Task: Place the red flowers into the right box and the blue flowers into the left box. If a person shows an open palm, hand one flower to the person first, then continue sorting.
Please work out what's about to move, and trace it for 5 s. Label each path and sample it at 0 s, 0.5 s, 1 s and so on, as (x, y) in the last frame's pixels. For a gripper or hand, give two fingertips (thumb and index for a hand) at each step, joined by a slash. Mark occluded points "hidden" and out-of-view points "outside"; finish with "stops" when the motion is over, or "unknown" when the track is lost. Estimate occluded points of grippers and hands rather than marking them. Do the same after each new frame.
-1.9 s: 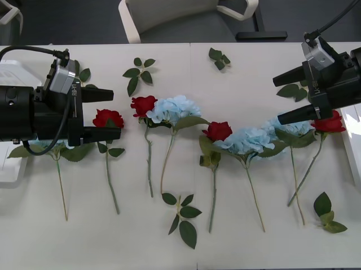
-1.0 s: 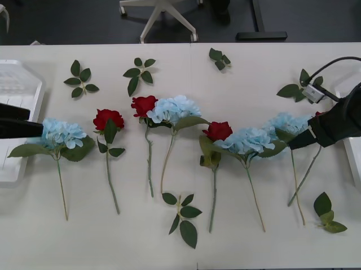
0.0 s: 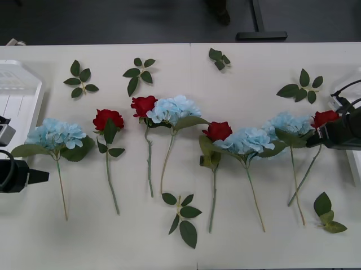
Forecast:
blue hydrangea: (56, 155) (56, 155) (56, 155) (58, 155) (63, 156) hidden hidden hidden hidden (1, 123) hidden
red rose: (319, 147) (319, 147) (314, 147) (308, 132) (306, 101) hidden hidden hidden hidden hidden hidden
blue hydrangea: (290, 151) (289, 151) (288, 151) (287, 148) (288, 141) (288, 143) (289, 146) stops
left gripper: (43, 174)/(49, 177) (51, 168)/(64, 168) (54, 166)/(72, 165) (55, 166)/(70, 165) (58, 166)/(62, 166) outside outside outside outside (54, 140)/(71, 141) (84, 154)/(101, 154)
right gripper: (318, 141)/(306, 144) (316, 146)/(296, 149) (313, 149)/(298, 151) (309, 135)/(304, 136) (309, 105)/(305, 106) outside outside outside outside (358, 129)/(345, 131) (327, 144)/(311, 147)

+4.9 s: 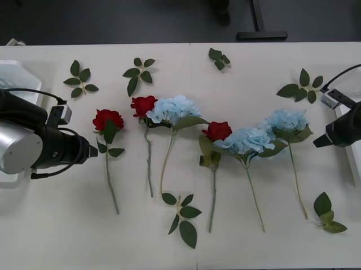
red rose: (109, 151) (109, 151) (109, 151) (109, 151) (108, 151) (106, 151) (105, 152) (104, 139) (100, 105) (121, 61) (167, 38)
blue hydrangea: (289, 147) (289, 147) (289, 147) (288, 147) (290, 137) (292, 125) (263, 70) (231, 44) (223, 40) (260, 78) (290, 108)
blue hydrangea: (247, 163) (247, 163) (247, 163) (247, 163) (247, 163) (247, 163) (247, 163) (247, 163) (247, 163) (256, 165) (290, 172)
left gripper: (81, 153)/(98, 152) (97, 160)/(115, 160) (99, 159)/(119, 158) (99, 160)/(120, 159) (100, 161)/(113, 161) (101, 161)/(105, 161) (100, 161)/(104, 161) (98, 154)/(102, 154) (95, 131)/(100, 131) (125, 89)/(130, 87) (175, 65)/(180, 63)
right gripper: (329, 141)/(314, 143) (318, 157)/(302, 160) (303, 163)/(282, 165) (299, 163)/(279, 164) (297, 153)/(284, 154) (295, 141)/(290, 141) (259, 92)/(257, 92) (223, 73)/(222, 74) (215, 70)/(213, 72) (258, 99)/(255, 100) (296, 124)/(291, 125)

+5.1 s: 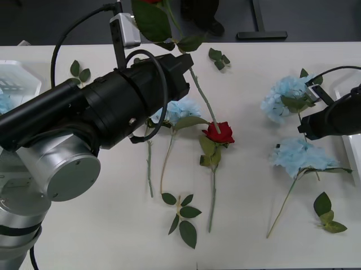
red rose: (178, 35) (184, 25) (187, 26) (187, 26) (187, 26) (187, 26) (187, 25) (186, 24) (186, 23) (220, 5) hidden
blue hydrangea: (298, 174) (305, 182) stops
left gripper: (186, 61)/(191, 59) (191, 52)/(195, 50) (193, 55)/(198, 52) (193, 55)/(198, 52) (193, 55)/(198, 52) (192, 55)/(199, 52) (188, 58)/(206, 51) (183, 61)/(212, 50) (179, 63)/(218, 49) stops
right gripper: (302, 128)/(298, 129) (305, 132)/(284, 136) (306, 119)/(292, 123) (281, 97)/(282, 106) (247, 94)/(252, 105) (218, 94)/(218, 103) (217, 96)/(217, 102) (216, 98)/(215, 102) (215, 99)/(214, 101) (232, 65)/(231, 66) outside
human hand: outside outside outside outside outside (167, 6)/(182, 10) (162, 16)/(177, 25) (157, 27)/(172, 39) (152, 36)/(168, 51) (151, 35)/(165, 50) (194, 14)/(189, 34)

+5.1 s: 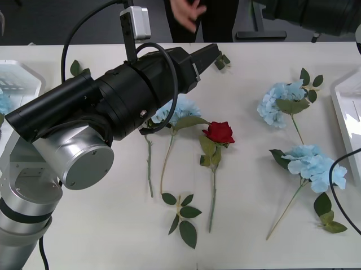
red rose: hidden hidden hidden (198, 1) (172, 0) hidden hidden hidden hidden hidden hidden
blue hydrangea: (289, 115) (289, 115) (289, 115) (289, 115) (289, 115) (289, 115) (289, 115) (288, 115) (288, 115) (290, 115) (287, 101)
left gripper: (179, 63)/(218, 49) (179, 63)/(218, 49) (179, 63)/(218, 49) (179, 63)/(218, 49) (179, 63)/(218, 49) (179, 65)/(218, 51) (140, 101)/(171, 96) (135, 118)/(158, 116) (134, 130)/(152, 129) (139, 131)/(157, 132) (141, 132)/(158, 132)
right gripper: outside outside outside outside (239, 36)/(230, 40) (302, 80)/(287, 84) (331, 110)/(316, 115) (310, 119)/(292, 124) (298, 124)/(281, 129) (298, 124)/(289, 126) (294, 115)/(289, 116)
human hand: (205, 8)/(195, 30) outside outside (199, 1)/(192, 2) (177, 1)/(172, 1) outside outside outside outside outside outside

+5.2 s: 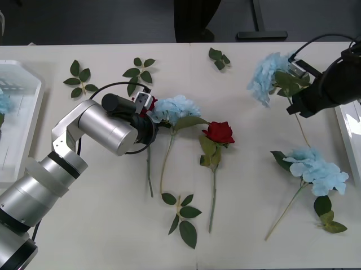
blue hydrangea: (283, 92) (251, 42) (238, 29) (252, 47) (265, 66) (279, 84) (275, 95) stops
red rose: (147, 135) (145, 134) (143, 133) (168, 97) (193, 60) (217, 24) (235, 30) (232, 32) stops
left gripper: (140, 132)/(158, 132) (145, 132)/(149, 132) (143, 126)/(147, 126) (166, 90)/(170, 89) (190, 54)/(194, 52) (213, 18)/(218, 15) (234, 30)/(238, 27) (231, 34)/(236, 31) stops
right gripper: (292, 109)/(288, 111) (244, 70)/(242, 71) (227, 56)/(225, 57) (245, 70)/(243, 71) (264, 84)/(260, 86) (283, 98)/(278, 100) (287, 110)/(271, 113) (292, 96)/(273, 100) (288, 64)/(278, 68) (272, 54)/(266, 58) (251, 73)/(252, 80)

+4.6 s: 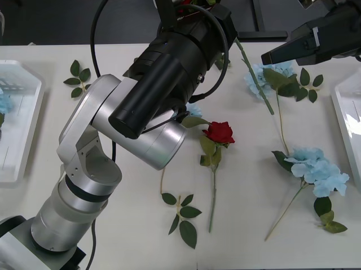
red rose: (231, 32) (231, 32) (231, 31) (231, 31) (240, 28) hidden hidden hidden hidden hidden hidden
left gripper: (231, 35)/(235, 32) (231, 35)/(235, 32) (231, 35)/(235, 32) (222, 37)/(235, 5) (214, 39)/(246, 1) (192, 75)/(219, 50) (170, 110)/(192, 100) (154, 139)/(172, 139) (162, 142)/(180, 143) (163, 143)/(181, 146) (164, 145)/(180, 148)
right gripper: (267, 56)/(262, 59) (247, 78)/(250, 85) (243, 82)/(241, 84) (243, 82)/(241, 84) (254, 79)/(252, 82) outside outside outside outside outside outside

